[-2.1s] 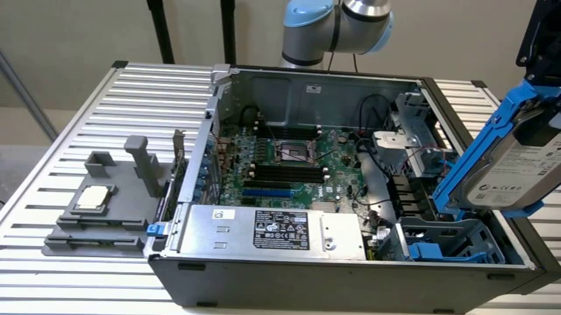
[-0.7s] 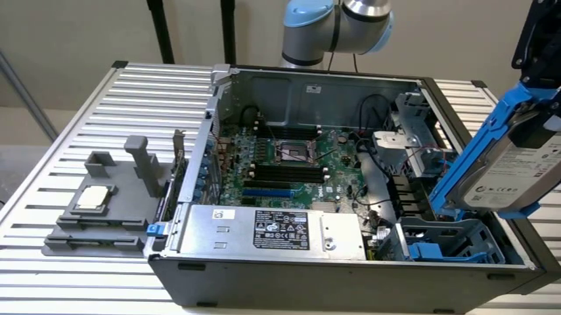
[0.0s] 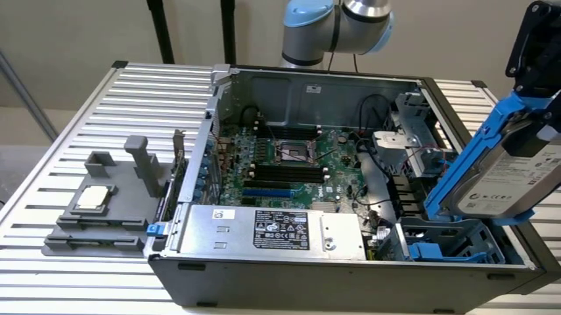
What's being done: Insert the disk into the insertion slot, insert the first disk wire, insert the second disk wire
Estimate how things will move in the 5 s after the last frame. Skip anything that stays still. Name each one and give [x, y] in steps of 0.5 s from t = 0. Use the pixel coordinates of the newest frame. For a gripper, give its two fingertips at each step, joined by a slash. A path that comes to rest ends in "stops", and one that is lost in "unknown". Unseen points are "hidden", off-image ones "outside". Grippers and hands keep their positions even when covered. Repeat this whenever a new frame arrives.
hard disk in blue caddy: [510, 165] [505, 170] [499, 174] [492, 179] [487, 182] [485, 183] [484, 184] [483, 186] stops
black two-finger gripper: [513, 137]/[519, 151] [508, 143]/[514, 157] [500, 148]/[506, 162] [491, 153]/[497, 167] [485, 157]/[491, 171] [483, 158]/[489, 172] [482, 160]/[488, 174] [482, 163]/[488, 177] [481, 165]/[487, 179] stops

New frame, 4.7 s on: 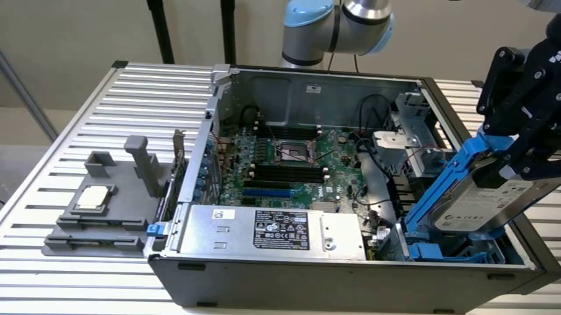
black two-finger gripper: [481, 169]/[487, 183] [479, 169]/[485, 183] [478, 169]/[484, 183] [479, 170]/[485, 184] [479, 171]/[485, 185] [479, 173]/[485, 187] [478, 175]/[484, 189] [476, 176]/[482, 190] stops

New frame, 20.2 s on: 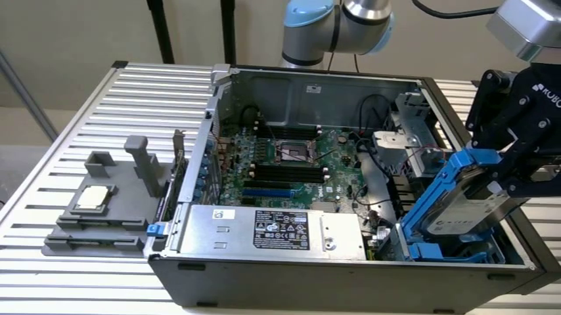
hard disk in blue caddy: [465, 196] [467, 197] [467, 197] [465, 196] [468, 196] [470, 198] [470, 200] [468, 201] [467, 200] [462, 204] [447, 229]

